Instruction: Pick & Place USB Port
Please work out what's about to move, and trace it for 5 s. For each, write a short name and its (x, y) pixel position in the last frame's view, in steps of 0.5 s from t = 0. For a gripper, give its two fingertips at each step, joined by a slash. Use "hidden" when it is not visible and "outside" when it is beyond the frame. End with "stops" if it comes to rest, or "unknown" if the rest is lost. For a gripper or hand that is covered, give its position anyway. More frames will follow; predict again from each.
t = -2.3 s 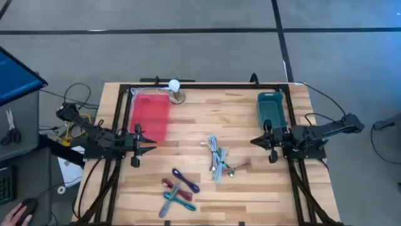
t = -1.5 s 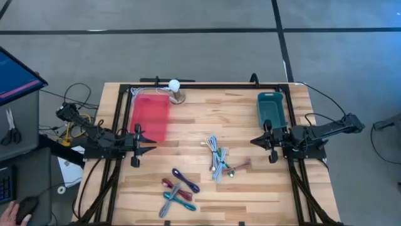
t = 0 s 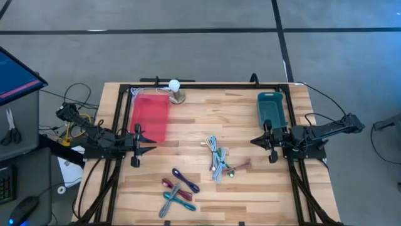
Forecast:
robot's right gripper: (250, 141)/(250, 141) (250, 141)/(250, 141) (250, 141)/(250, 141) (250, 140)/(250, 140) (255, 135)/(255, 135) (256, 138)/(256, 138) (247, 146)/(247, 146) (244, 161)/(244, 160) (243, 167)/(244, 159) (243, 168)/(244, 162) (243, 168)/(243, 166)

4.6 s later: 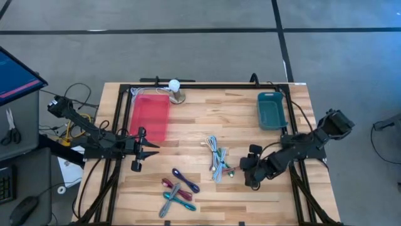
copper pink USB cable: (236, 168) (235, 167) (239, 152) (251, 125) (267, 109) (269, 106) (268, 106) (267, 106) hidden hidden hidden
robot's right gripper: (243, 169)/(244, 162) (243, 168)/(243, 167) (243, 154)/(243, 154) (259, 128)/(259, 128) (275, 117)/(275, 117) (279, 116)/(280, 116) (280, 116)/(280, 116) (274, 113)/(274, 113) (274, 116)/(274, 116) (272, 116)/(275, 115) (267, 114)/(270, 112)

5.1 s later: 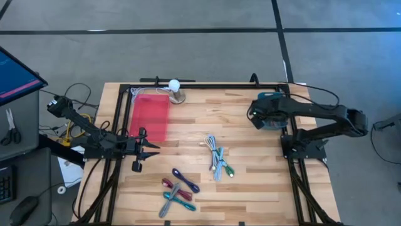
robot's left gripper: (160, 149)/(160, 153) (160, 149)/(160, 153) (160, 149)/(160, 153) (160, 149)/(160, 153) (160, 149)/(160, 153) (160, 148)/(159, 152) (170, 152)/(169, 156) (176, 152)/(175, 157) (182, 154)/(182, 156) (176, 174)/(176, 174) (176, 184)/(176, 184)
robot's right gripper: (264, 112)/(267, 110) (249, 117)/(251, 114) (246, 143)/(246, 138) (246, 139)/(246, 137) (248, 134)/(248, 134) stops

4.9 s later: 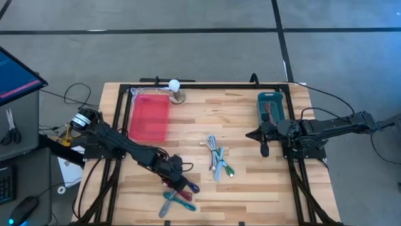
gray USB cable: (170, 200) (170, 200) (170, 200) (169, 201) (167, 204) (166, 203) (171, 194) (175, 168) (171, 132) (162, 117) (158, 121)
robot's left gripper: (177, 183)/(177, 183) (174, 186)/(175, 187) (175, 179)/(179, 183) (176, 185)/(179, 189) (174, 189)/(177, 192) (176, 190)/(176, 190) (182, 181)/(182, 182) (182, 148)/(182, 149) (173, 117)/(174, 118) (159, 102)/(159, 102) (151, 100)/(151, 100)

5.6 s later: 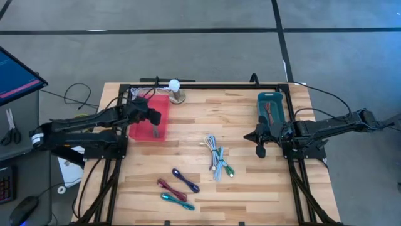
robot's left gripper: (154, 110)/(154, 110) (150, 109)/(153, 110) (164, 103)/(167, 106) (176, 128)/(176, 132) (176, 138)/(176, 142) stops
robot's right gripper: (244, 137)/(244, 137) (244, 137)/(244, 137) (244, 137)/(244, 137) (242, 136)/(242, 136) (239, 136)/(239, 136) (228, 140)/(228, 140) (226, 146)/(225, 144) (226, 157)/(223, 151) (222, 158)/(219, 153) (221, 155)/(219, 151) (221, 154)/(220, 151)

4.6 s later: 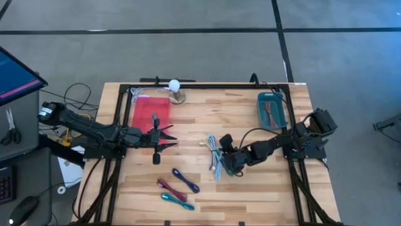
light blue USB cable: (219, 164) (217, 162) (216, 157) (225, 135) (247, 110) (259, 104) (270, 101) (277, 101) (280, 100) (279, 102) (275, 104)
robot's right gripper: (221, 155)/(219, 150) (221, 153)/(220, 152) (221, 154)/(221, 154) (233, 128)/(233, 128) (263, 114)/(263, 114) (272, 112)/(272, 112) (277, 112)/(277, 112) (283, 114)/(283, 114) (286, 114)/(286, 114) (285, 113)/(285, 113) (277, 118)/(277, 118)

